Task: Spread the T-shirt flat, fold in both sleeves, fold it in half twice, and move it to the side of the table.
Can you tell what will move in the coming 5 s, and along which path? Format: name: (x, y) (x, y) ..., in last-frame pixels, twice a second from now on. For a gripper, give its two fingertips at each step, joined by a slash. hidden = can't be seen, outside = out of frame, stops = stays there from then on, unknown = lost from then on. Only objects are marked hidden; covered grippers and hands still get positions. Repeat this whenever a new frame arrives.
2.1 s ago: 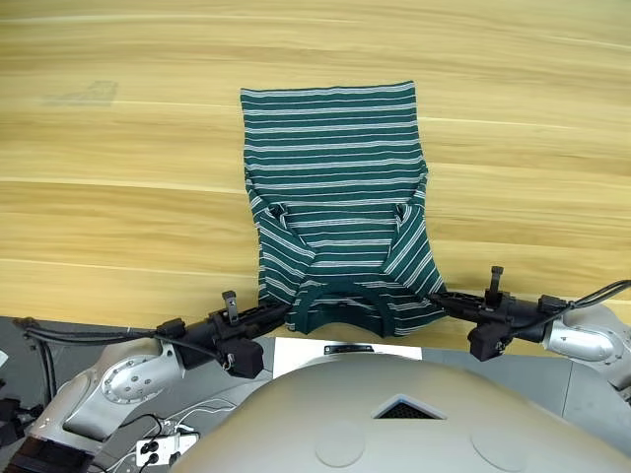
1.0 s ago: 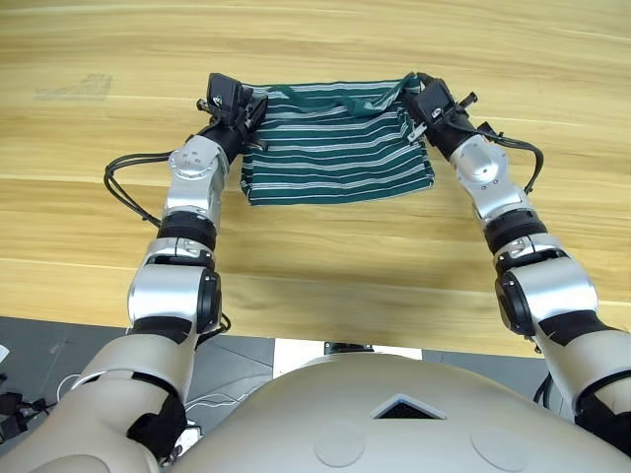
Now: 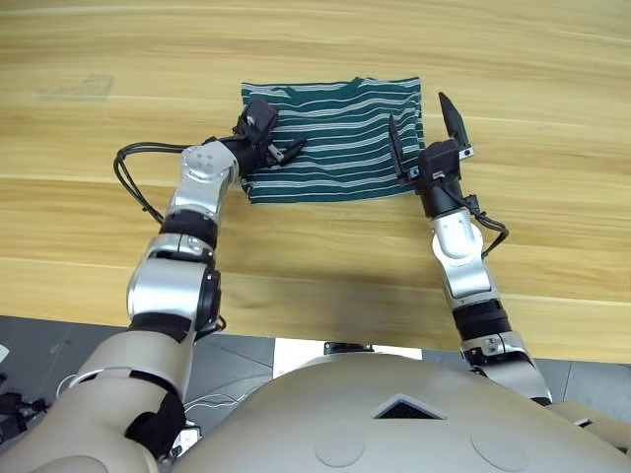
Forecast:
green striped T-shirt: (335, 141) (347, 165) (366, 209) (368, 220) (364, 218) (359, 210) (355, 198) (353, 201) (357, 203) (361, 204) (363, 205)
left gripper: (306, 139)/(270, 123) (321, 173)/(292, 161) (356, 233)/(324, 216) (356, 225)/(325, 207) (331, 176)/(292, 158) (316, 164)/(276, 150) (314, 184)/(279, 172) (299, 202)/(264, 197) (328, 229)/(291, 223) (328, 228)/(289, 222) (283, 196)/(240, 187)
right gripper: (390, 113)/(440, 92) (385, 141)/(434, 119) (387, 152)/(435, 127) (456, 205)/(503, 185) (463, 211)/(503, 185) (438, 159)/(477, 132) (438, 102)/(482, 85) (494, 132)/(548, 119) (494, 129)/(548, 115) (480, 142)/(529, 125) (460, 179)/(503, 155)

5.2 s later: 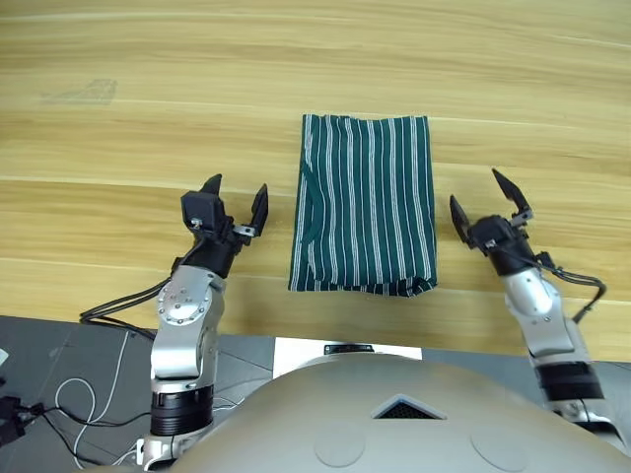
green striped T-shirt: (364, 206) (364, 206) (364, 206) (364, 206) (363, 207) (363, 212) (362, 221) (361, 231) (359, 225) (353, 196) (347, 166)
left gripper: (265, 183)/(221, 173) (272, 215)/(258, 235) (289, 232)/(284, 264) (303, 236)/(298, 267) (313, 236)/(308, 268) (318, 244)/(313, 273) (315, 265)/(312, 284) (313, 286)/(310, 296) (309, 280)/(307, 283) (304, 233)/(300, 234) (298, 186)/(294, 184)
right gripper: (452, 194)/(492, 168) (448, 226)/(453, 241) (440, 239)/(432, 272) (428, 243)/(422, 276) (417, 251)/(412, 283) (410, 260)/(406, 288) (410, 273)/(408, 293) (410, 285)/(410, 297) (406, 267)/(408, 272) (397, 203)/(401, 204) (388, 138)/(393, 136)

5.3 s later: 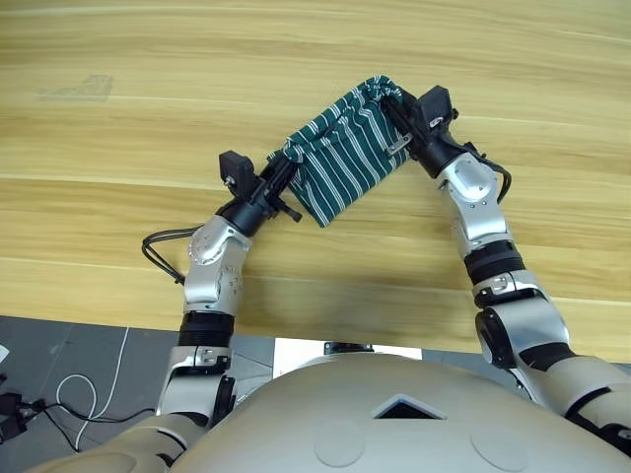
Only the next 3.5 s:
green striped T-shirt: (344, 149) (342, 147) (341, 144) (341, 144) (380, 122) (403, 112) (484, 143) (621, 195)
left gripper: (295, 158)/(290, 155) (296, 153)/(280, 149) (276, 136)/(254, 140) (261, 129)/(229, 140) (241, 100)/(207, 115) (246, 104)/(212, 119) (225, 121)/(193, 138) (175, 142)/(146, 165)
right gripper: (383, 100)/(388, 95) (369, 104)/(387, 85) (366, 106)/(395, 86) (344, 114)/(374, 96) (433, 93)/(468, 91) (416, 100)/(450, 96) (468, 137)/(494, 138) (616, 179)/(629, 200)

